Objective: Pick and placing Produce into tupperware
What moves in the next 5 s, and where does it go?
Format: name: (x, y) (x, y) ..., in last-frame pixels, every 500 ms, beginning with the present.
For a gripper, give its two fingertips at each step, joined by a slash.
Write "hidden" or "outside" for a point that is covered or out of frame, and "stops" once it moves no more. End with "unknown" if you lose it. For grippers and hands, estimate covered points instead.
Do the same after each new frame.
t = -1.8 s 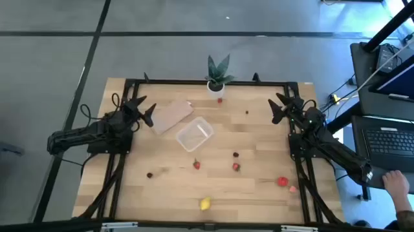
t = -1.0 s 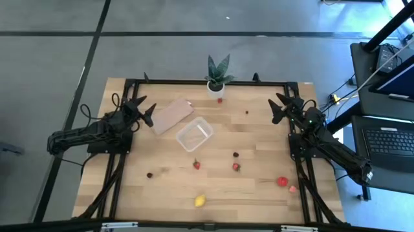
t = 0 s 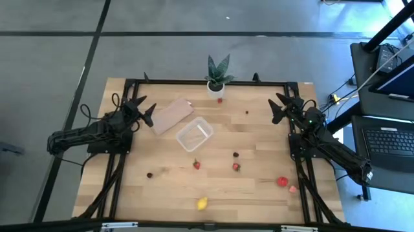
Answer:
robot's left gripper: (147, 97)/(156, 104) (147, 97)/(156, 104) (147, 97)/(156, 104) (147, 97)/(156, 104) (148, 97)/(156, 104) (148, 93)/(155, 101) (159, 94)/(163, 105) (167, 124)/(169, 135) (151, 155)/(155, 165) (147, 162)/(150, 172) (149, 172)/(153, 181)

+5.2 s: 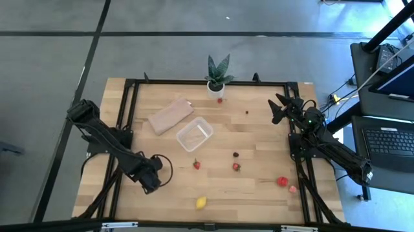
robot's left gripper: (147, 170)/(151, 179) (148, 169)/(151, 179) (150, 169)/(153, 178) (148, 169)/(152, 177) (149, 170)/(152, 177) (150, 172)/(151, 176) (157, 171)/(159, 175) (193, 134)/(195, 137) (200, 123)/(202, 126) (198, 132)/(200, 136) (197, 132)/(201, 138)

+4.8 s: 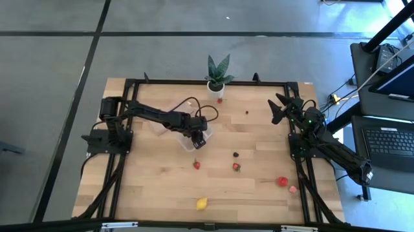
robot's left gripper: (197, 132)/(200, 137) (201, 127)/(205, 134) (210, 105)/(214, 114) (192, 91)/(196, 99) (180, 100)/(184, 107) stops
robot's right gripper: (268, 100)/(276, 94) (268, 100)/(276, 94) (264, 110)/(267, 102) (264, 104)/(270, 97) (248, 100)/(255, 95) (244, 109)/(252, 104) (243, 115)/(251, 109) (242, 116)/(250, 110) (243, 115)/(248, 111) (245, 114)/(246, 113) (233, 116)/(234, 115)

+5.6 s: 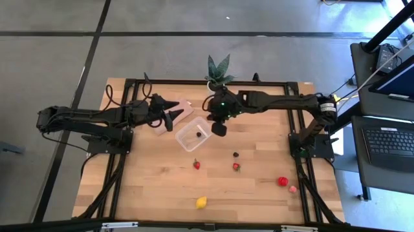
blackberry: (235, 155) (235, 155) (235, 155) (235, 155) (235, 155) (235, 155) (235, 155) (235, 155) (235, 155) (235, 155) (219, 139)
robot's right gripper: (208, 119)/(208, 118) (205, 131)/(206, 129) (205, 133)/(206, 129) (212, 130)/(213, 119) (239, 139)/(240, 126) (238, 151)/(238, 139) (235, 157)/(235, 144) (236, 159)/(236, 147) (235, 157)/(236, 149) (235, 156)/(235, 152) (221, 144)/(221, 140)

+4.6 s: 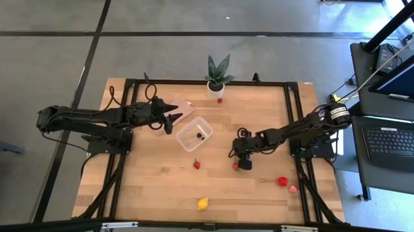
blackberry: (199, 135) (199, 135) hidden hidden (199, 135) (194, 144) stops
blackberry: (235, 155) (215, 135) (195, 131) (197, 131) hidden (195, 131) stops
robot's left gripper: (179, 107)/(182, 114) (179, 107)/(182, 114) (179, 109)/(182, 116) (176, 107)/(179, 114) (176, 108)/(179, 115) (176, 108)/(179, 115) (176, 108)/(179, 115) (175, 109)/(179, 115) (174, 113)/(177, 120) stops
robot's right gripper: (235, 155)/(235, 152) (212, 137)/(212, 133) (189, 129)/(190, 125) (196, 135)/(197, 132) (200, 131)/(201, 126) (198, 131)/(200, 122) (228, 136)/(227, 126) (234, 160)/(236, 151) (233, 166)/(237, 158) (231, 169)/(237, 160) (233, 170)/(239, 161)

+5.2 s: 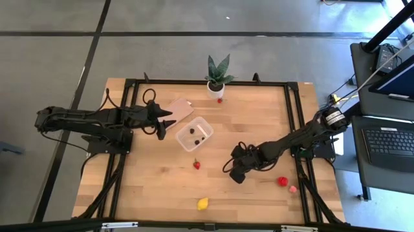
red strawberry: hidden hidden hidden hidden (201, 123) hidden hidden hidden (199, 132) stops
robot's right gripper: (233, 170)/(239, 161) (233, 170)/(240, 162) (235, 168)/(239, 163) (209, 145)/(212, 140) (200, 119)/(203, 114) (197, 133)/(199, 129) (196, 135)/(200, 128) (199, 134)/(202, 125) (231, 131)/(234, 121) (264, 169)/(268, 158) (277, 180)/(288, 171)

